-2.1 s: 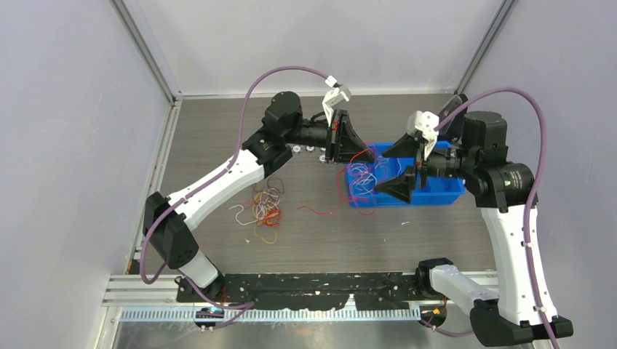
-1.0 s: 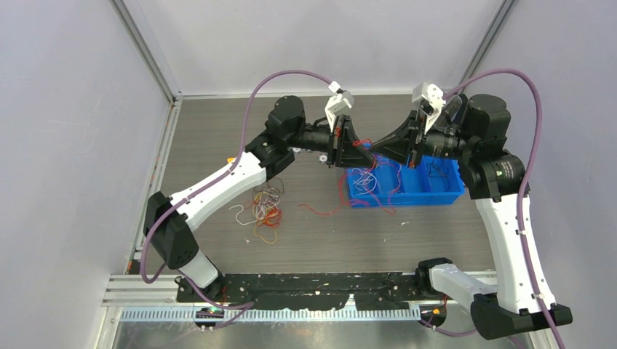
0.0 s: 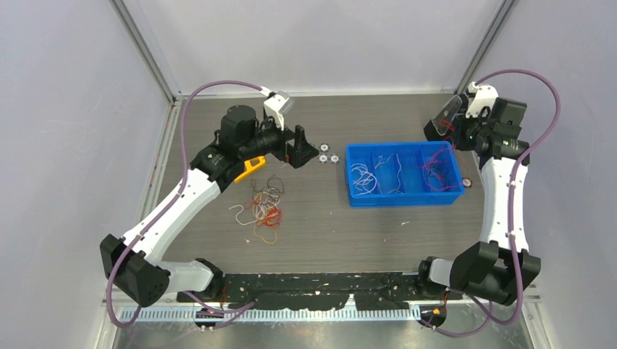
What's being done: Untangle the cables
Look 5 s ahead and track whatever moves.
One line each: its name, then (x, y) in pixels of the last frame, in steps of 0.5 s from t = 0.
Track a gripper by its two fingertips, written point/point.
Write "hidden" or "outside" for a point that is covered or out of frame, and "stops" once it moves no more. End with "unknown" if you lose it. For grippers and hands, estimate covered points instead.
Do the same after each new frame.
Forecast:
red cable: (439, 164) (433, 168) (428, 173) (422, 177) (421, 177) (418, 175) (414, 173) stops
robot's left gripper: (298, 136)/(319, 151) (287, 143)/(309, 157) (280, 145)/(303, 158) (278, 144)/(301, 157) (273, 144)/(296, 155) (270, 147)/(294, 159) stops
robot's right gripper: (452, 136)/(453, 136) (423, 140)/(424, 140) (414, 138)/(415, 138) (412, 163)/(413, 163) (404, 170)/(404, 170) (410, 155)/(427, 149) (420, 179)/(440, 171) (418, 178)/(426, 174) (420, 176)/(421, 176) (421, 173)/(425, 169) (417, 170)/(417, 170)

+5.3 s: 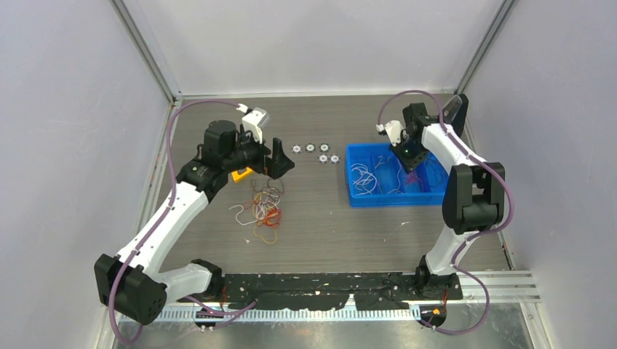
red cable: (269, 214) (272, 215) (275, 216) (277, 208) (263, 200) (258, 191) (264, 187) (268, 183) (247, 162) (256, 166) (254, 167)
orange cable: (265, 220) (269, 221) (273, 222) (275, 215) (260, 208) (254, 201) (261, 198) (263, 193) (255, 171) stops
white cable: (258, 206) (261, 205) (264, 203) (272, 193) (259, 186) (252, 178) (258, 172) (258, 164) (249, 134) (252, 130) (254, 129)
dark brown cable: (269, 192) (270, 191) (271, 190) (272, 182) (259, 168) (251, 157) (254, 154) (256, 148) (236, 115) (241, 113) (243, 114)
robot's left gripper: (272, 152)/(294, 163) (263, 168)/(285, 178) (257, 201)/(270, 204) (275, 185)/(276, 185) (260, 156)/(260, 156) (256, 166)/(257, 166) (260, 161)/(260, 161) (256, 151)/(257, 152) (244, 118)/(244, 119) (242, 110)/(242, 111) (252, 117)/(252, 117)
robot's right gripper: (408, 172)/(408, 172) (410, 180)/(421, 172) (363, 154)/(380, 140) (283, 206)/(295, 195) (287, 202)/(287, 202) (296, 192)/(307, 183) (269, 188)/(271, 186) (282, 184)/(282, 184) (323, 202)/(323, 201) (297, 180)/(308, 170) (254, 177)/(261, 179)

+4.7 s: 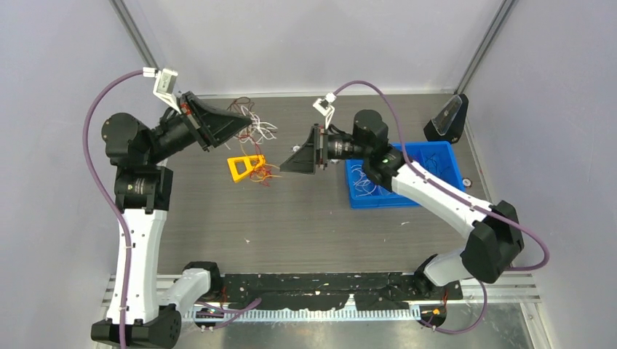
red cable: (259, 168) (251, 166) (291, 169) (293, 170) (278, 183) (250, 205) (235, 212) (250, 211) (260, 211) (260, 210) (266, 206)
orange cable: (260, 171) (250, 172) (303, 173) (373, 149) (436, 122) (494, 94) (479, 103) (431, 142) (396, 169) (388, 169) (386, 169)
white cable: (254, 128) (254, 130) (224, 138) (209, 171) (201, 195) (198, 212) (209, 210) (236, 199) (255, 191) (256, 190) (263, 188)
dark brown cable: (243, 113) (243, 115) (208, 119) (194, 167) (190, 188) (194, 189) (210, 188) (241, 185) (263, 183) (265, 184) (273, 180)
robot's left gripper: (250, 116)/(250, 116) (252, 118)/(252, 118) (203, 121)/(204, 121) (189, 167)/(190, 167) (183, 179)/(183, 179) (192, 198)/(193, 198) (210, 189)/(210, 189) (260, 177)/(260, 177) stops
robot's right gripper: (281, 168)/(286, 162) (254, 183)/(256, 185) (330, 185)/(331, 184) (402, 159)/(402, 159) (473, 105)/(474, 105) (556, 70)/(557, 70) (534, 76)/(534, 76) (445, 158)/(445, 158) (425, 164)/(425, 164) (399, 178)/(400, 178) (381, 170)/(408, 159)

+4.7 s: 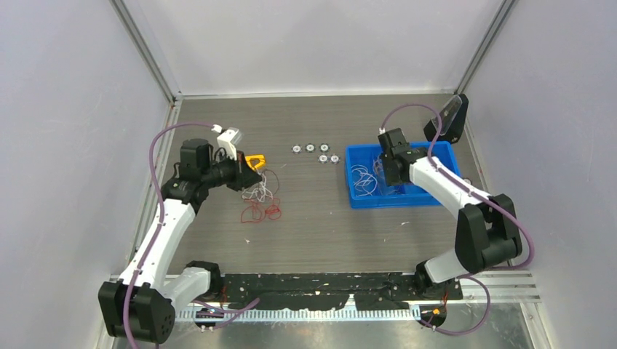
red cable: (260, 210) (270, 203) (272, 216) (272, 227) (281, 229) (296, 224) (302, 223) (304, 222) (306, 220) (302, 215) (285, 212)
white cable: (256, 190) (267, 187) (270, 196) (272, 206) (290, 214) (315, 222) (319, 224) (320, 216) (321, 209) (308, 202) (270, 205)
dark brown cable: (266, 184) (277, 178) (276, 186) (271, 194) (281, 193) (296, 169) (294, 140) (297, 124) (300, 109) (320, 119) (324, 188)
robot's left gripper: (261, 177)/(261, 177) (267, 180)/(268, 180) (275, 201)/(275, 201) (276, 207)/(276, 208) (261, 192)/(270, 212) (281, 173)/(293, 197) (286, 214)/(287, 215) (276, 166)/(288, 199) (301, 165)/(312, 186) (295, 205)/(296, 205) (285, 178)/(285, 179)
robot's right gripper: (394, 182)/(401, 181) (361, 167)/(382, 150) (294, 196)/(297, 169) (283, 202)/(282, 174) (286, 177)/(286, 176) (279, 140)/(279, 139) (300, 47)/(300, 46) (279, 69)/(279, 68) (278, 77)/(279, 76) outside (320, 139)/(321, 139)

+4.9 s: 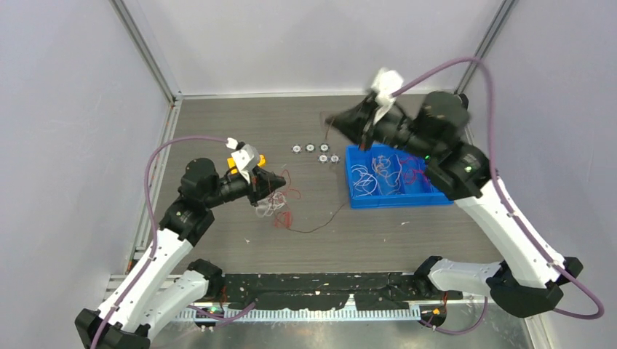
red cable: (284, 210) (291, 224) (298, 237) (299, 233) (299, 228) (302, 224) (313, 222) stops
white cable: (271, 202) (265, 225) (258, 247) stops
dark brown cable: (326, 186) (310, 200) (295, 214) (297, 214) (299, 214) (307, 214) (337, 212) (345, 241) (350, 242) (353, 243) (348, 231)
robot's left gripper: (285, 180)/(285, 180) (298, 196)/(299, 197) (305, 211)/(305, 212) (307, 208)/(307, 209) (309, 202)/(309, 203) (272, 188)/(275, 190) (253, 185)/(259, 187) stops
robot's right gripper: (326, 119)/(326, 118) (294, 189)/(294, 188) (290, 194)/(289, 190) (291, 206)/(289, 193) (291, 191)/(291, 190) (319, 156)/(319, 155) (351, 189)/(351, 188) (330, 238)/(330, 237) (332, 247)/(329, 223) (333, 237)/(332, 228) (343, 198)/(344, 197)

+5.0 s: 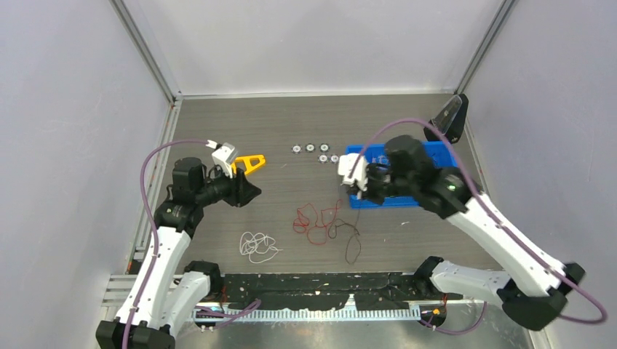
dark brown cable: (347, 229) (355, 221) (354, 221) (348, 221) (343, 217) (348, 201) (374, 164) (405, 120) (415, 112) (420, 106) (425, 104)
robot's left gripper: (253, 185)/(261, 189) (260, 182)/(267, 187) (260, 183)/(267, 188) (260, 184)/(267, 190) (258, 185)/(266, 190) (256, 184)/(264, 190) (257, 185)/(265, 191) (280, 176)/(292, 194) (375, 161)/(383, 186) (377, 158)/(388, 176) (382, 150)/(392, 176)
robot's right gripper: (348, 191)/(348, 190) (364, 157)/(364, 157) (352, 238)/(353, 211) (352, 238)/(351, 212) (339, 231)/(336, 215) (339, 209)/(339, 209) (378, 141)/(378, 140) (414, 74)/(414, 74) (429, 50)/(429, 50) (440, 49)/(441, 49) (442, 53)/(443, 52)

